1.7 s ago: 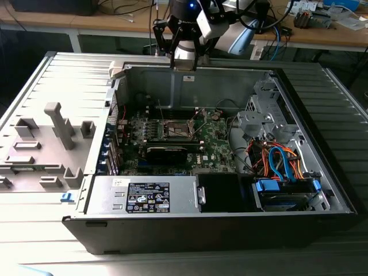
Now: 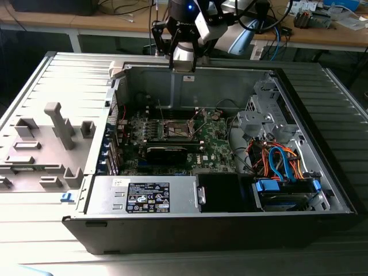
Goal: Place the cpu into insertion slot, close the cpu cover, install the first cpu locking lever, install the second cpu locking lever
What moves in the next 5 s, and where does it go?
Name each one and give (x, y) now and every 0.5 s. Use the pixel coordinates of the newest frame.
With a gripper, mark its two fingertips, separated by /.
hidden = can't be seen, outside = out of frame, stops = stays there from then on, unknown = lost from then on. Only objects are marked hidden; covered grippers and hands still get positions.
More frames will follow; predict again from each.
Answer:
silver square CPU: (182, 67) (182, 68) (182, 68) (182, 69) (182, 70) (182, 71) (182, 72) stops
gripper: (192, 69)/(172, 68) (191, 70)/(172, 69) (191, 71)/(172, 70) (191, 72)/(172, 70) (191, 73)/(172, 71) (191, 74)/(172, 73) (191, 76)/(172, 75) stops

